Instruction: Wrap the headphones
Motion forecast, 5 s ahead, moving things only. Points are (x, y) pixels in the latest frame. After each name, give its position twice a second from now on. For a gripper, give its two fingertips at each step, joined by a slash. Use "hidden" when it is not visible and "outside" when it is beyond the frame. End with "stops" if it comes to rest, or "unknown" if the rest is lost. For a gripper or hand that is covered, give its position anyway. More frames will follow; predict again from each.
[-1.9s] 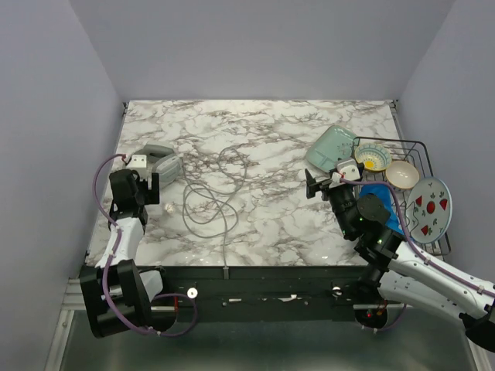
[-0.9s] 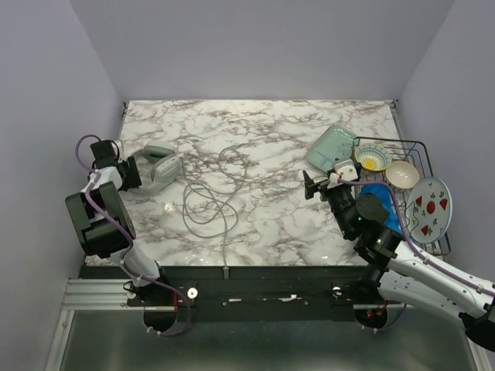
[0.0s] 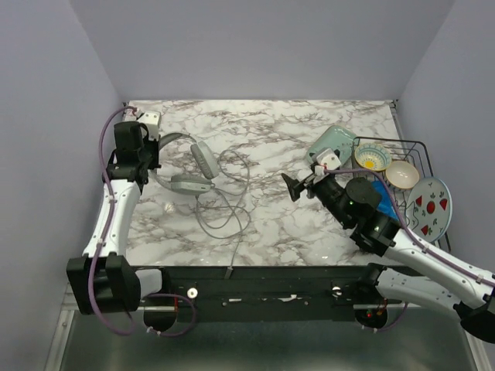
pale grey over-ear headphones: (188, 166) (183, 104) (186, 84) (186, 75) (192, 85) (218, 124) (246, 164) (259, 177) (263, 175) (262, 151) (251, 91)
grey headphone cable: (227, 205) (232, 198) (234, 200) (234, 200) (237, 196) (248, 194) (253, 198) (256, 197) (257, 195) (255, 193) (252, 181)
robot's left gripper: (154, 154)/(154, 154) (138, 93)/(138, 93) (141, 77)/(141, 77) (138, 67)/(138, 67) (145, 73)/(145, 73) (178, 117)/(178, 117) (225, 139)/(225, 139) (239, 146)/(239, 146) (241, 140)/(241, 140) (234, 120)/(234, 120) (207, 70)/(207, 70)
robot's right gripper: (282, 172)/(307, 154) (254, 175)/(272, 148) (216, 157)/(233, 131) (222, 150)/(241, 128) (243, 151)/(243, 151) (300, 126)/(300, 126) (283, 114)/(283, 114) (283, 107)/(283, 106) (280, 119)/(280, 119) (256, 116)/(266, 105) (238, 126)/(245, 117)

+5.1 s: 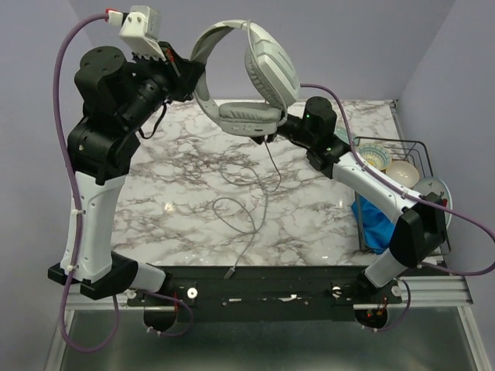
pale grey over-ear headphones: (249, 82) (215, 56) (190, 54) (183, 59) (191, 73) (203, 101) (201, 106) (181, 63) (165, 41) (162, 26) (162, 19)
grey headphone cable: (251, 179) (245, 170) (236, 170) (228, 172) (227, 176) (230, 182) (233, 182) (229, 171) (217, 165) (211, 160) (210, 158)
robot's left gripper: (202, 65)/(202, 65) (168, 46)/(168, 46) (149, 66)/(149, 66) (150, 80)/(150, 80) (151, 74)/(151, 74) (178, 116)/(178, 116) (176, 124)/(176, 124) (133, 57)/(133, 57) (102, 37)/(102, 37) (103, 29)/(103, 29) (96, 16)/(96, 16)
robot's right gripper: (238, 127)/(246, 118) (242, 137)/(245, 133) (215, 161)/(215, 161) (203, 167)/(203, 167) (199, 156)/(199, 156) (221, 173)/(221, 173) (238, 181)/(238, 181) (221, 161)/(222, 160) (191, 154)/(201, 143) (218, 173)/(230, 151) (219, 186)/(226, 166)

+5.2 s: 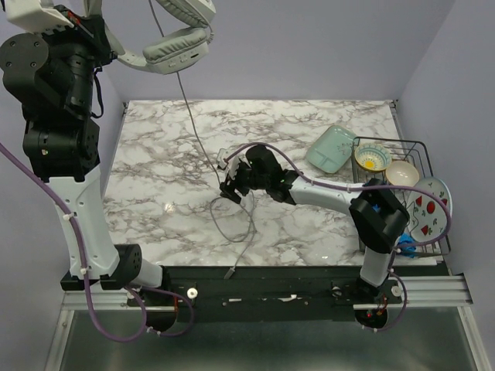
pale grey over-ear headphones: (162, 19) (165, 16) (167, 22) (182, 85) (201, 137) (214, 155) (222, 157) (226, 124) (228, 88) (225, 73) (220, 65)
grey headphone cable: (210, 158) (210, 158) (198, 161) (208, 179) (236, 182) (250, 169) (249, 166) (244, 152) (238, 139) stops
robot's left gripper: (96, 16)/(96, 16) (106, 18)/(106, 18) (113, 23)/(113, 23) (134, 79)/(134, 79) (172, 114)/(172, 114) (187, 130)/(187, 130) (194, 123)/(194, 123) (186, 85)/(186, 85) (181, 53)/(181, 53) (172, 45)/(172, 45) (169, 44)/(169, 44)
robot's right gripper: (220, 195)/(226, 176) (219, 181)/(219, 181) (208, 215)/(208, 215) (208, 197)/(208, 197) (255, 127)/(255, 127) (296, 95)/(296, 95) (293, 103)/(293, 103) (252, 109)/(255, 106) (230, 132)/(233, 129) (234, 157)/(239, 151) (238, 165)/(243, 158)

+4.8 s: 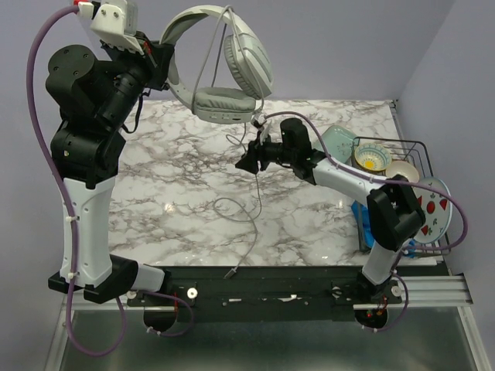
pale grey over-ear headphones: (223, 68) (207, 54) (163, 33) (156, 56) (185, 103) (214, 139) (236, 165) (246, 163) (251, 115) (242, 66) (222, 39)
grey headphone cable: (237, 137) (235, 138) (206, 143) (184, 149) (208, 161) (236, 162) (256, 167) (256, 164) (250, 132) (240, 99) (225, 91)
robot's left gripper: (171, 44)/(171, 44) (156, 39)/(156, 39) (111, 40)/(111, 40) (105, 57)/(105, 57) (157, 105)/(157, 105) (192, 117)/(192, 117) (213, 134)/(213, 134) (228, 139)/(228, 139) (214, 86)/(214, 86) (189, 41)/(189, 41) (167, 28)/(167, 28)
robot's right gripper: (235, 166)/(241, 158) (240, 164)/(240, 164) (229, 214)/(229, 214) (213, 221)/(213, 221) (231, 161)/(231, 161) (280, 104)/(280, 104) (300, 103)/(300, 103) (289, 122)/(289, 122) (247, 127)/(250, 124) (228, 144)/(232, 142) (226, 170)/(226, 170)

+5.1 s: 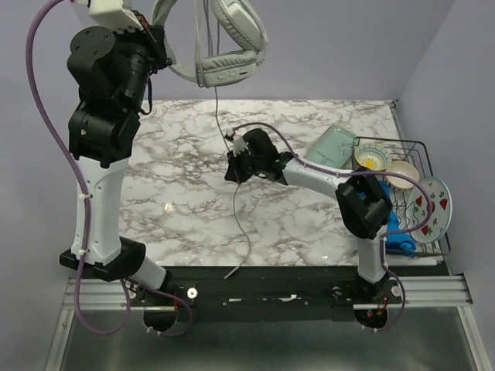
pale grey over-ear headphones: (217, 35) (193, 43) (196, 91) (213, 126) (234, 158) (243, 143) (254, 120) (259, 94) (248, 80) (212, 64) (207, 110)
grey headphone cable: (222, 90) (192, 109) (203, 121) (226, 134) (250, 146) (251, 132) (251, 110) (255, 87) (244, 78) (205, 73) (198, 111)
robot's left gripper: (158, 27)/(158, 27) (137, 37)/(137, 37) (150, 74)/(150, 74) (181, 109)/(181, 109) (206, 129)/(206, 129) (211, 124)/(211, 124) (218, 80)/(218, 80) (216, 62)/(216, 62) (203, 57)/(203, 57) (167, 54)/(167, 54) (168, 100)/(168, 100)
robot's right gripper: (225, 179)/(225, 179) (206, 202)/(206, 202) (230, 163)/(230, 163) (279, 118)/(279, 118) (298, 106)/(298, 106) (288, 112)/(289, 111) (248, 128)/(251, 126) (240, 146)/(241, 145) (239, 154)/(239, 154) (214, 171)/(214, 171) (245, 182)/(245, 182)

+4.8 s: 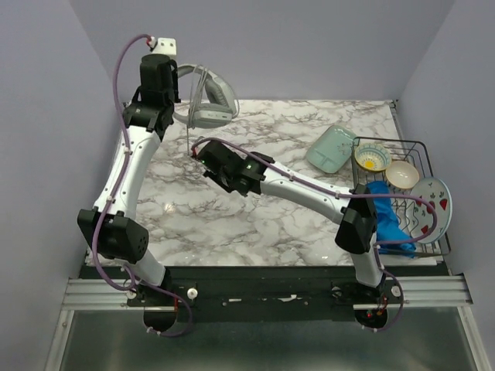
pale grey over-ear headphones: (207, 98) (205, 134) (214, 138) (205, 110) (202, 96) (216, 140) (222, 157) (232, 171) (231, 177) (220, 158) (189, 155)
grey headphone cable: (197, 100) (200, 132) (211, 133) (201, 108) (192, 98) (210, 138) (218, 154) (230, 163) (230, 166) (217, 149) (183, 149)
robot's left gripper: (163, 86)/(163, 86) (173, 112)/(173, 112) (198, 125)/(198, 125) (163, 95)/(163, 95) (170, 98)/(170, 98) (184, 131)/(184, 131) (197, 130)/(197, 130) (211, 140)/(211, 140) (211, 150)/(211, 150) (195, 137)/(195, 137) (156, 146)/(156, 146)
robot's right gripper: (226, 180)/(226, 180) (266, 170)/(266, 170) (262, 140)/(262, 140) (274, 163)/(274, 163) (224, 178)/(224, 178) (206, 164)/(206, 164) (253, 130)/(253, 130) (262, 138)/(262, 137) (270, 145)/(278, 137) (260, 163)/(269, 153) (264, 176)/(273, 167)

